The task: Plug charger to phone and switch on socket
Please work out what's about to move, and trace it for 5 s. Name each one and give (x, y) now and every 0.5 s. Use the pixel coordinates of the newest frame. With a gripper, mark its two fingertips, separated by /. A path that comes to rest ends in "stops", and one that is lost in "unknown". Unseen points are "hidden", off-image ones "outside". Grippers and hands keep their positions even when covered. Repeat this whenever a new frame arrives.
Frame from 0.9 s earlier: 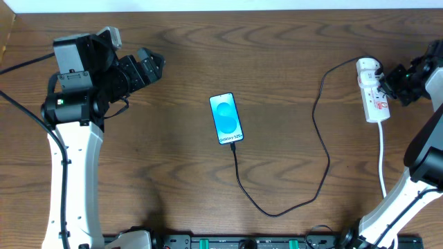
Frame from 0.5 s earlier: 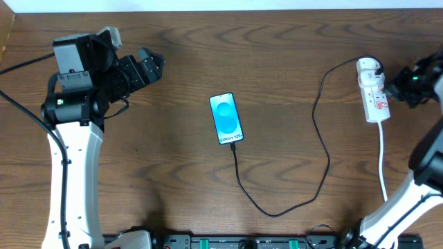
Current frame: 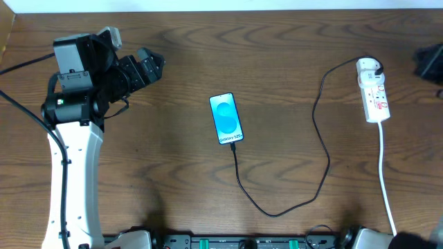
robot's right gripper: (410, 53)/(411, 53) (353, 87)/(386, 86) (351, 90)/(392, 88) (351, 90)/(393, 88) (351, 90)/(393, 88) (351, 90)/(393, 88) (351, 90)/(393, 88) (353, 66)/(402, 55) (348, 94)/(398, 82) (333, 129)/(377, 120) (326, 142)/(366, 133)

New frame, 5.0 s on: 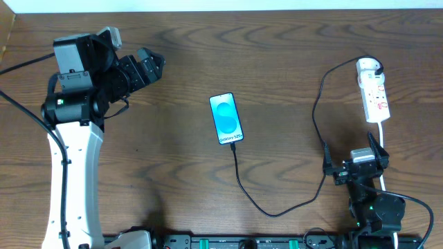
robot's left gripper: (135, 68)/(164, 55) (135, 68)/(164, 55) (135, 68)/(164, 55) (121, 77)/(154, 64) (120, 94)/(160, 97) (131, 132)/(169, 136) (132, 139)/(169, 142) stops

